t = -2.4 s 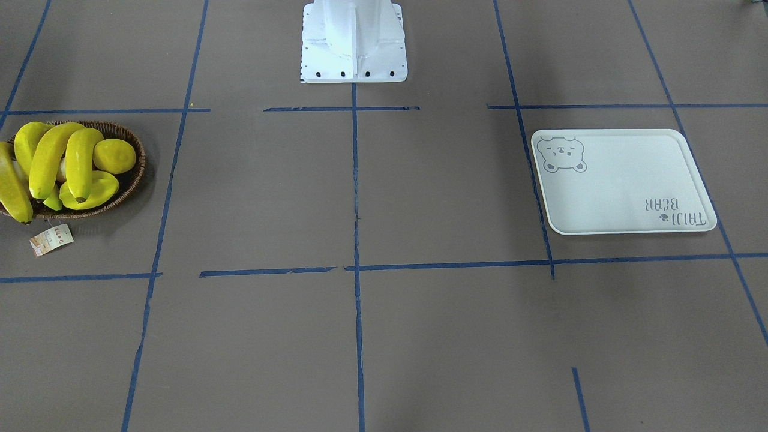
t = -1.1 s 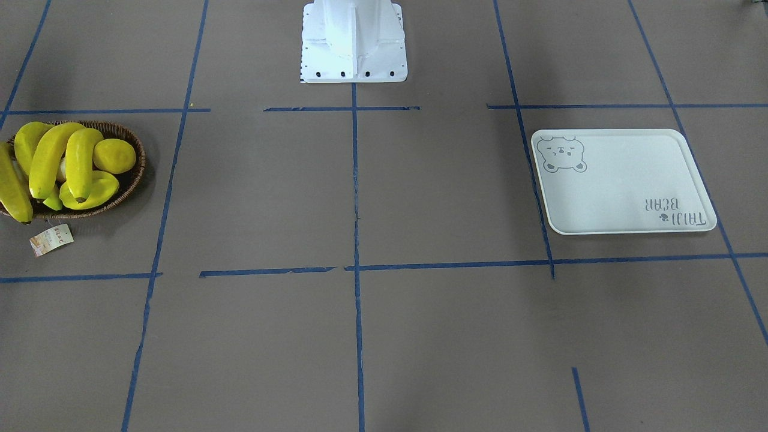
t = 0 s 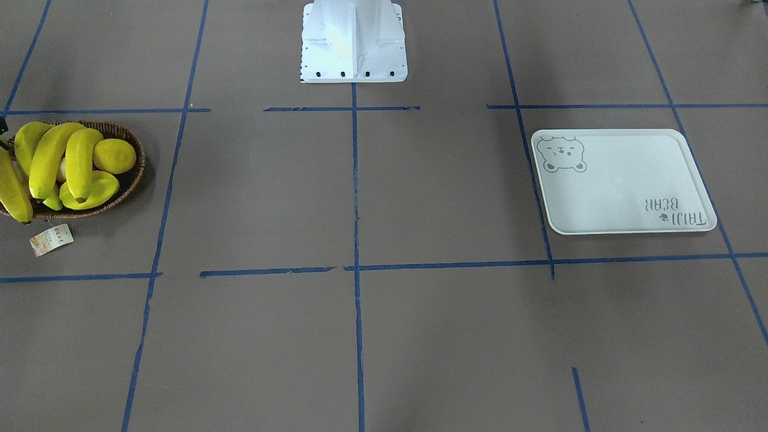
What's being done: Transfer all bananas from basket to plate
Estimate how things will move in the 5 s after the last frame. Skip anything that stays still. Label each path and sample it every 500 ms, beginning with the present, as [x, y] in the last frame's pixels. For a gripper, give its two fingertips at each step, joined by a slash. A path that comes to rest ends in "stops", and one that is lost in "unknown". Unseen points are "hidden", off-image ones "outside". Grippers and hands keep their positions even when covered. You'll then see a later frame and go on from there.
yellow banana: [11, 185] [11, 186] [11, 188] [11, 188] hidden hidden [6, 200] [130, 200] [240, 178] [311, 152] [354, 140]
robot's left gripper: outside/[767, 92] outside/[767, 92] outside/[767, 92] outside/[767, 92] outside outside outside outside/[735, 138] [669, 164]/[631, 152] [563, 163]/[526, 150] [457, 154]/[418, 142]
robot's right gripper: [7, 149]/outside [10, 152]/outside [8, 156]/outside [4, 160]/outside outside outside [9, 164]/outside [142, 169]/[123, 176] [262, 146]/[245, 153] [336, 120]/[321, 130] [368, 112]/[355, 124]

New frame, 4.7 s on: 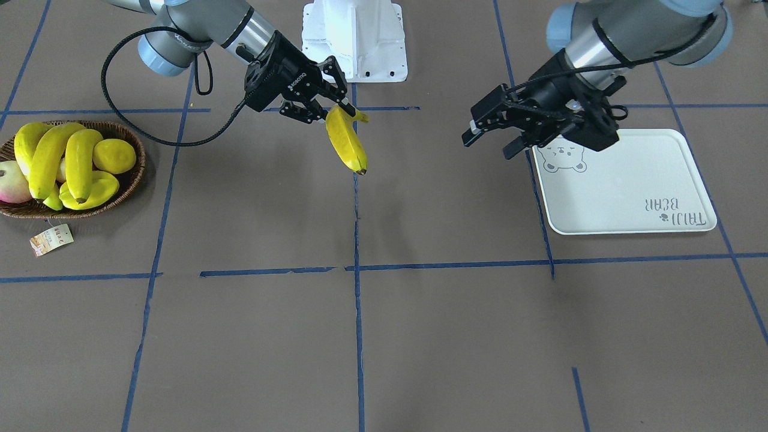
yellow banana: [346, 139] [361, 140] [377, 141] [381, 142] [381, 142] [414, 149] [475, 163] [536, 176] [590, 180] [662, 181] [698, 187]
robot's left gripper: [506, 158]/[468, 145] [425, 152]/[386, 140] [400, 155]/[360, 145] [392, 158]/[356, 149] [379, 159]/[364, 155] [381, 159]/[366, 156] [415, 177]/[402, 176] [534, 204]/[524, 208] [627, 201]/[618, 208] [702, 202]/[692, 210] [713, 201]/[702, 208]
robot's right gripper: [355, 116]/[341, 127] [381, 114]/[368, 125] [390, 112]/[376, 124] [391, 111]/[378, 123] [391, 112]/[378, 123] [396, 103]/[366, 127] [384, 111]/[348, 134] [338, 130]/[298, 145] [279, 143]/[233, 152] [216, 138]/[164, 146] [201, 136]/[148, 145]

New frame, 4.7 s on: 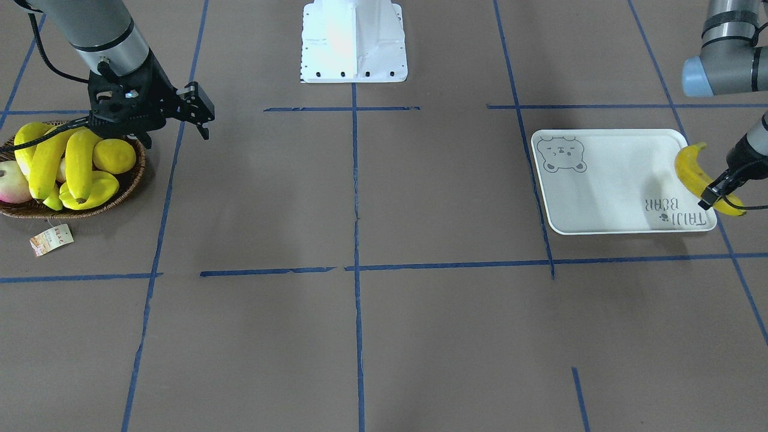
yellow banana: [703, 182] [692, 192] stops
yellow banana: [80, 162] [80, 162] [80, 162] [80, 162] [80, 162] [80, 162] [81, 161] [83, 160] [94, 158] [148, 157] [202, 157]
robot's left gripper: [712, 201]/[702, 208] [711, 201]/[699, 209] [700, 195]/[681, 204] [692, 187]/[663, 196] [691, 188]/[662, 196] [691, 187]/[662, 195] [691, 187]/[662, 195] [691, 187]/[662, 195] [690, 186]/[661, 195] [671, 187]/[640, 192] [615, 199]/[583, 199]
robot's right gripper: [204, 137]/[151, 146] [201, 136]/[148, 145] [198, 133]/[144, 142] [151, 116]/[98, 126] [114, 124]/[65, 134] [106, 138]/[64, 146] [101, 147]/[63, 154] [100, 156]/[77, 160] [96, 143]/[74, 148] [111, 133]/[90, 141] [184, 144]/[164, 154]

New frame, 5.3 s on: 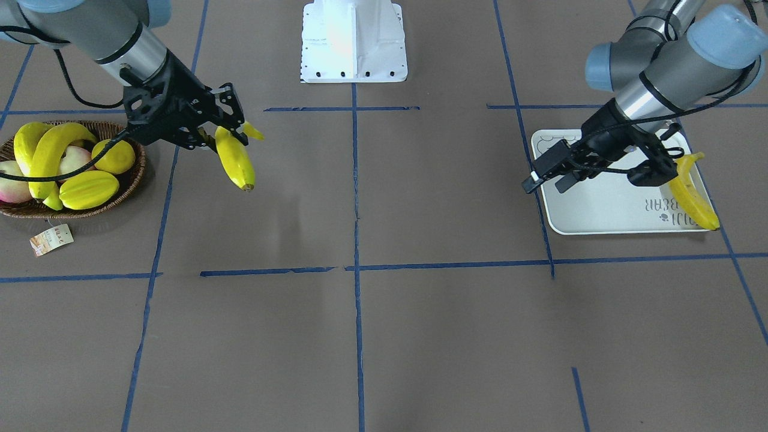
yellow banana: [235, 156] [297, 141] [333, 133] [353, 131] [367, 130] [371, 130] [376, 131] [376, 131] [376, 129] [393, 136] [439, 159]
robot's left gripper: [557, 192]/[527, 192] [485, 170]/[455, 170] [426, 157]/[394, 154] [399, 146]/[365, 142] [393, 146]/[359, 142] [387, 148]/[358, 145] [383, 147]/[357, 145] [375, 147]/[360, 146] [376, 146]/[362, 145] [385, 150]/[371, 150] [437, 179]/[425, 181]
robot's right gripper: [243, 143]/[223, 154] [311, 131]/[292, 142] [360, 118]/[342, 131] [376, 119]/[358, 131] [382, 119]/[363, 130] [386, 116]/[367, 128] [386, 120]/[367, 131] [386, 120]/[367, 132] [392, 115]/[365, 131] [397, 104]/[355, 129] [361, 89]/[321, 114]

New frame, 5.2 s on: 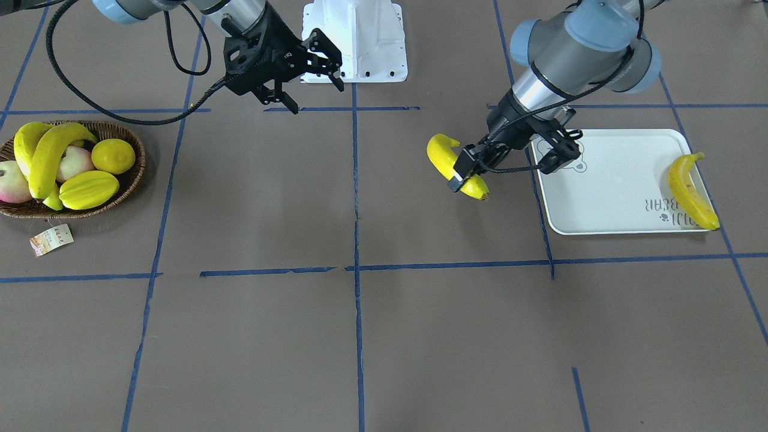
yellow banana: [455, 167] [535, 170] [607, 172] [652, 173] [659, 181] [665, 190] stops
robot's left gripper: [465, 187]/[454, 192] [545, 196]/[537, 205] [620, 185]/[609, 193] [660, 191]/[648, 197] [689, 197]/[670, 207] [705, 186]/[678, 197] [694, 190]/[665, 197] [687, 186]/[658, 191] stops
robot's right gripper: [342, 89]/[300, 111] [289, 110]/[242, 119] [219, 109]/[166, 117] [185, 105]/[131, 114] [184, 105]/[130, 115] [166, 104]/[112, 114] [110, 89]/[54, 99] [81, 101]/[28, 106] [63, 125]/[18, 126] [69, 136]/[27, 133] [78, 143]/[38, 138]

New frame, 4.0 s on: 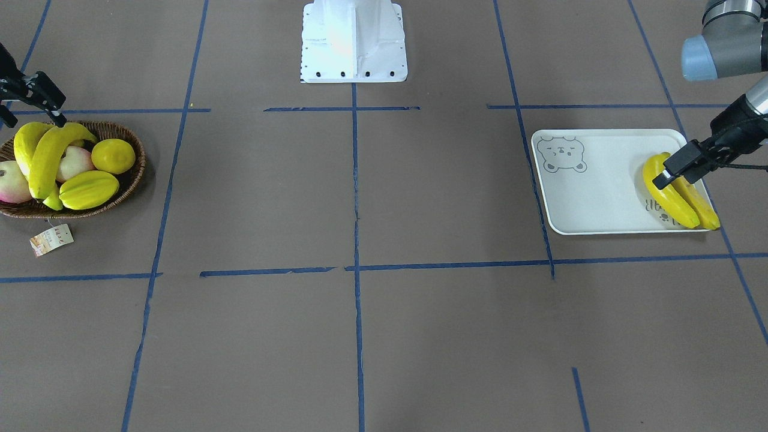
yellow banana: [49, 157] [51, 157] [53, 157] [54, 157] [54, 158] [53, 158] [47, 154] [41, 151] [31, 146] [26, 141] [105, 150]
yellow banana: [34, 160] [37, 162] [41, 164] [45, 166] [45, 166] stops
robot's left gripper: [685, 182]/[657, 188] [685, 182]/[656, 187] [685, 182]/[657, 187] [685, 183]/[657, 188] [681, 183]/[653, 188] [679, 183]/[651, 188] [679, 183]/[651, 188] [679, 183]/[650, 188] [673, 182]/[645, 187] [662, 180]/[633, 184] [655, 179]/[626, 183]
robot's right gripper: [62, 126]/[17, 126] [70, 137]/[27, 133] [80, 143]/[40, 138] [91, 142]/[52, 138] [90, 142]/[52, 138] [89, 142]/[55, 139] [83, 141]/[66, 139] [70, 134]/[53, 133] [48, 124]/[32, 124] [47, 118]/[30, 119] [78, 127]/[59, 126]

